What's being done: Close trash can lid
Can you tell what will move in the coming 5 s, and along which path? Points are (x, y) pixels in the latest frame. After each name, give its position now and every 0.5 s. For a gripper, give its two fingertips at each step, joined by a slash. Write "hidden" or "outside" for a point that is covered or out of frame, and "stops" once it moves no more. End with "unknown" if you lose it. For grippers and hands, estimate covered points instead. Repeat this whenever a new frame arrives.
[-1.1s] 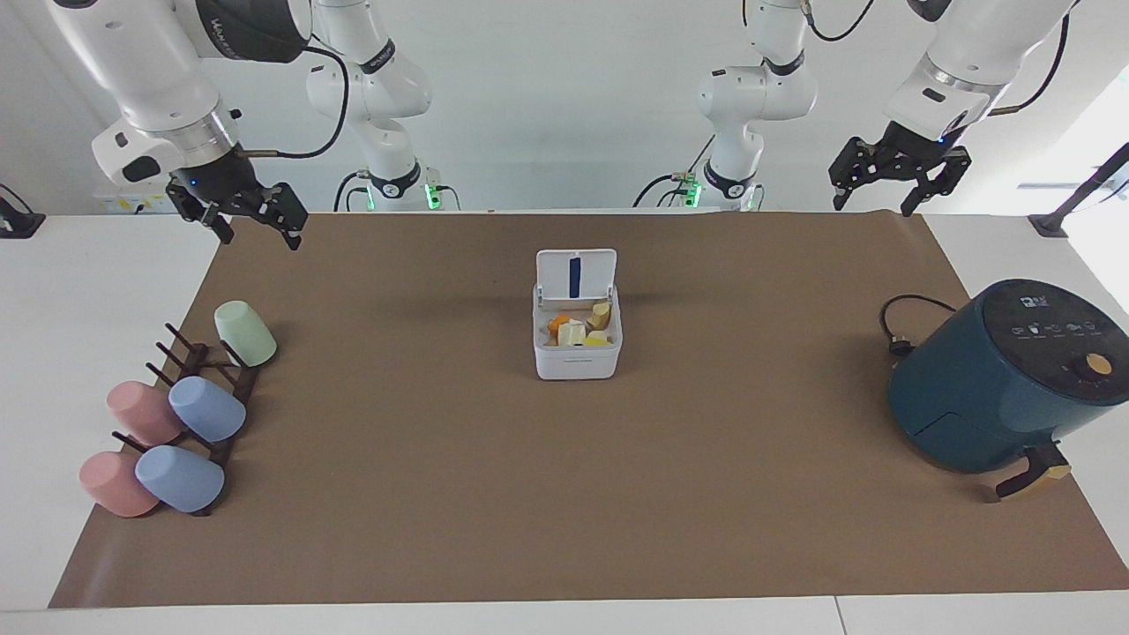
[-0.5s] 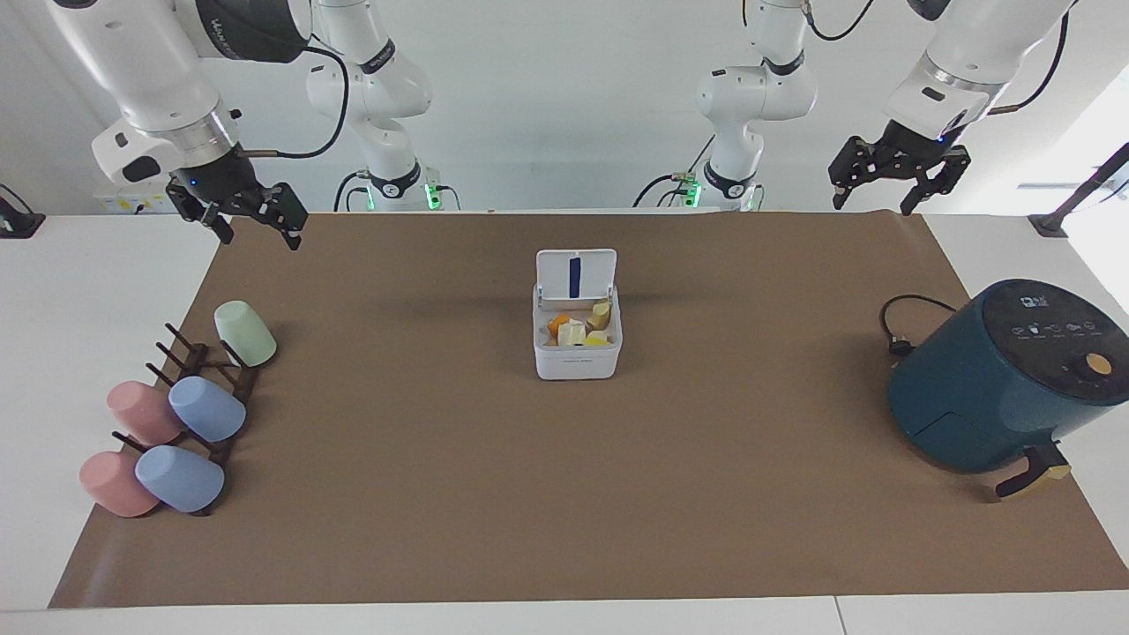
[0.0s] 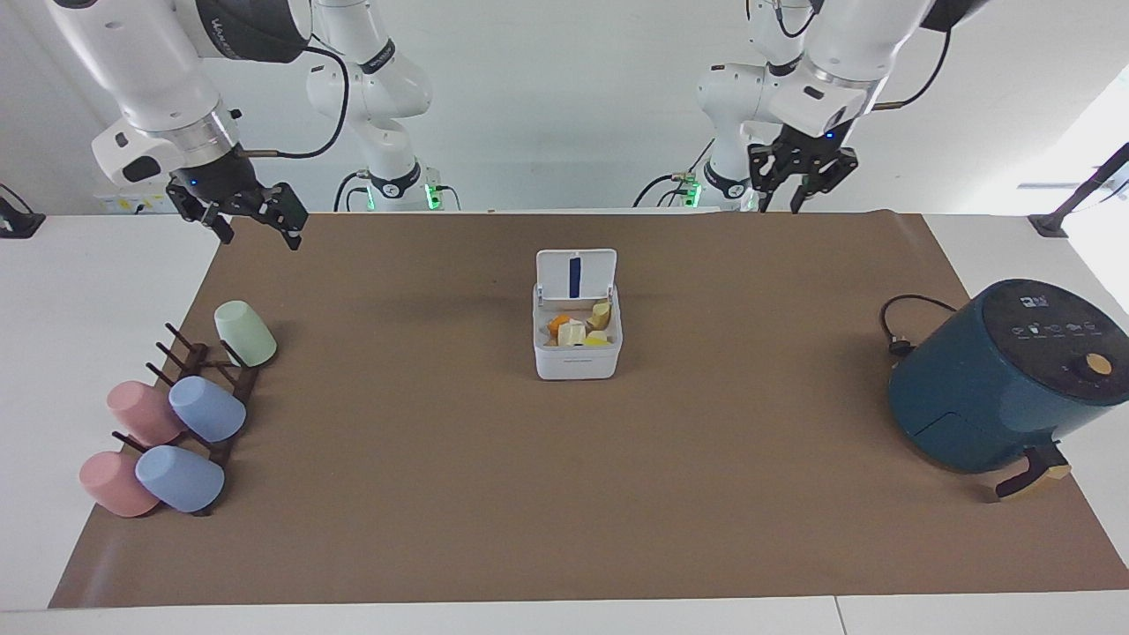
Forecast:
white trash can lid: (575, 273) (575, 273) (575, 273) (575, 280) (576, 294) (577, 307) stops
robot's left gripper: (767, 208)/(801, 210) (623, 224)/(623, 225) (588, 239)/(588, 239) (583, 263)/(584, 263) (589, 289)/(589, 289) (592, 324)/(592, 324) (590, 341)/(590, 341) (589, 342)/(590, 342) (591, 339)/(591, 339) (665, 312)/(673, 311) (829, 255)/(885, 256)

